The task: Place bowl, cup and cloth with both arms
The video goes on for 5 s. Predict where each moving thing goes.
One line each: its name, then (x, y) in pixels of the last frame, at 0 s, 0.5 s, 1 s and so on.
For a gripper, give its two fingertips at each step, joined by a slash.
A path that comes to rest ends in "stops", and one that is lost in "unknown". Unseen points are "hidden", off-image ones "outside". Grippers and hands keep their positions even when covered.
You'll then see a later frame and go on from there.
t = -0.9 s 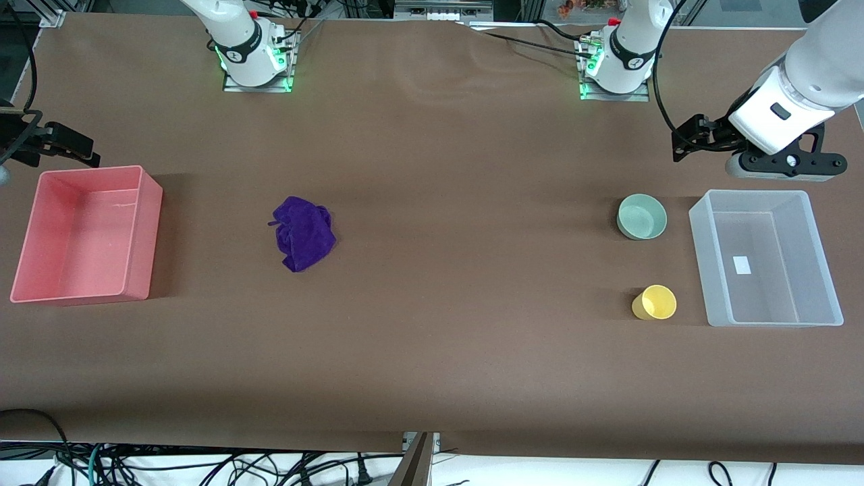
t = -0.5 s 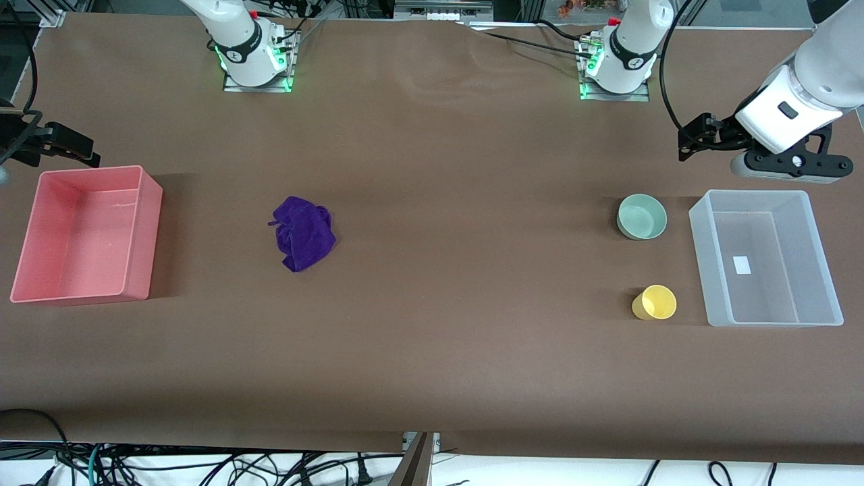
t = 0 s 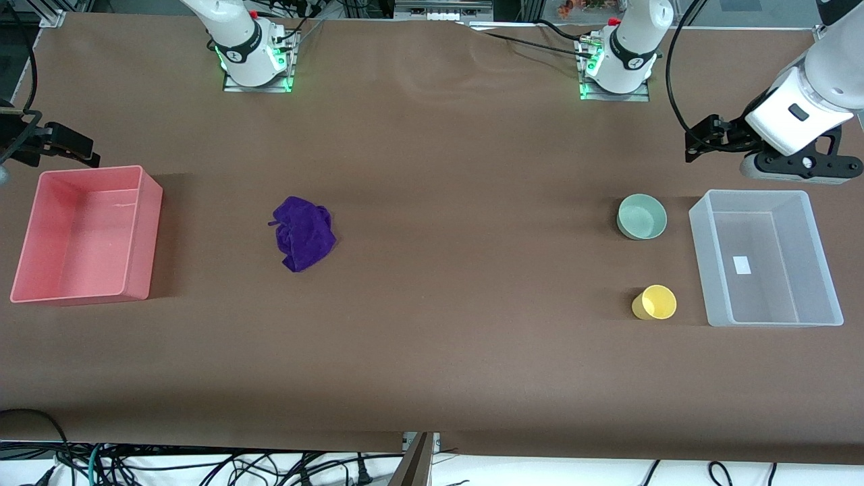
purple cloth: (304, 232) (304, 232) (304, 232) (304, 232) (304, 232) (304, 232) (303, 232) (295, 236) (235, 220) (136, 187) (127, 196)
green bowl: (641, 216) (641, 216) (641, 216) (641, 216) (641, 216) (641, 216) (641, 216) (675, 212) (724, 220) (748, 242) (746, 245)
robot's left gripper: (689, 158)/(743, 162) (700, 156)/(751, 166) (674, 185)/(712, 210) (657, 220)/(684, 250) (643, 216)/(666, 244) (637, 222)/(652, 244) (646, 238)/(647, 239) (674, 227)/(674, 228) (767, 236)/(768, 237) (763, 265)/(764, 267) (766, 257)/(781, 277)
robot's right gripper: (40, 161)/(95, 162) (40, 161)/(95, 162) (63, 175)/(116, 175) (128, 207)/(174, 203) (216, 244)/(257, 245) (264, 255)/(299, 256) (278, 245)/(311, 245) (286, 244)/(295, 244) (222, 225)/(223, 225) (87, 173)/(89, 172) (38, 178)/(40, 177)

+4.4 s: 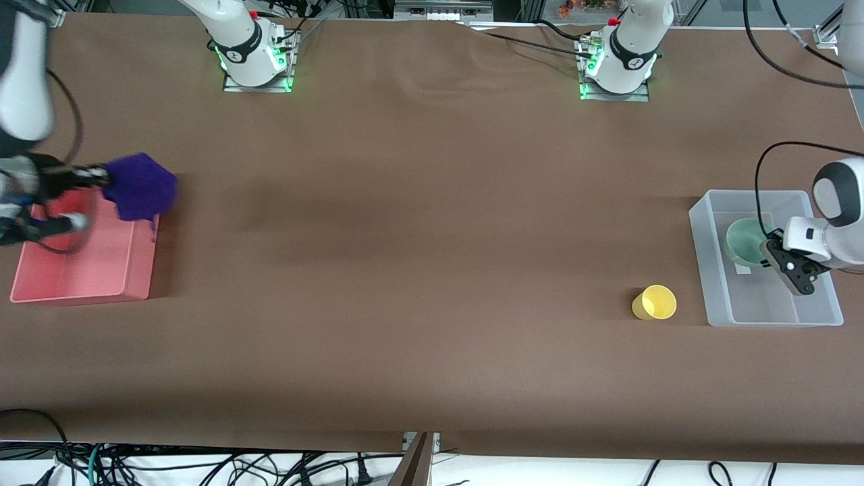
purple cloth: (138, 186) (128, 194) (118, 203) (111, 212) stops
yellow cup: (655, 302) (655, 302) (655, 302) (655, 302) (655, 302) (655, 302) (688, 272) (722, 244) (751, 234) (747, 237) (746, 242)
robot's left gripper: (765, 263)/(766, 264) (765, 260)/(778, 276) (733, 250)/(764, 281) (660, 277)/(694, 298) (669, 300)/(704, 318) (660, 302)/(677, 310) (679, 300)/(680, 300) (738, 247)/(740, 248) (767, 239)/(769, 240) (756, 238)/(765, 244) (763, 215)/(795, 238)
robot's right gripper: (107, 179)/(109, 179) (35, 173)/(36, 173) (66, 189)/(67, 189) (69, 203)/(83, 200) (10, 227)/(59, 207) (79, 210)/(131, 201) (61, 193)/(115, 193) (32, 171)/(91, 171) (36, 165)/(93, 165) stops

